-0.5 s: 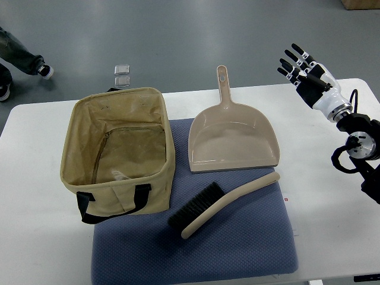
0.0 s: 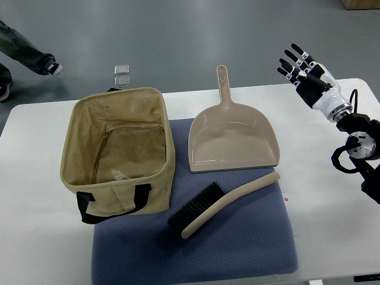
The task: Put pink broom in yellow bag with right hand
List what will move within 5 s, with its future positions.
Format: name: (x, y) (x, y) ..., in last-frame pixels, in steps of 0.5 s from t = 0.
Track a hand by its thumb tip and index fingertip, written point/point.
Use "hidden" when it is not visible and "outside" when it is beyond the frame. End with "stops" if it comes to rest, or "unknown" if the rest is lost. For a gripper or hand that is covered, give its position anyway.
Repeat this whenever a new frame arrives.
black and white robot hand: (291, 72)/(292, 45) (290, 72)/(291, 44) (290, 71)/(289, 44) (288, 72)/(287, 44) (289, 72)/(289, 44) (284, 63)/(289, 37) (256, 110)/(245, 68) (245, 174)/(216, 133) (254, 199)/(224, 176) (255, 198)/(232, 185) (251, 187)/(238, 179)

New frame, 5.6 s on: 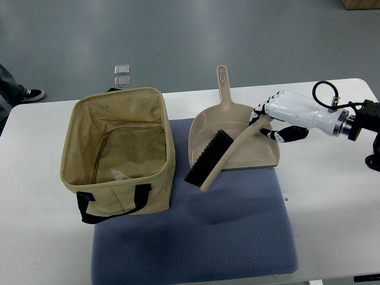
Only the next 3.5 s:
pink hand broom with black bristles: (223, 152) (193, 100) (167, 93) (146, 114) (124, 135) (121, 135) stops
black and white robot hand: (260, 131)/(249, 123) (233, 75)/(222, 67) (215, 58)/(197, 43) (201, 67)/(175, 40) (188, 76)/(153, 37) (227, 43)/(229, 0) (278, 36)/(282, 4) (299, 72)/(299, 44)

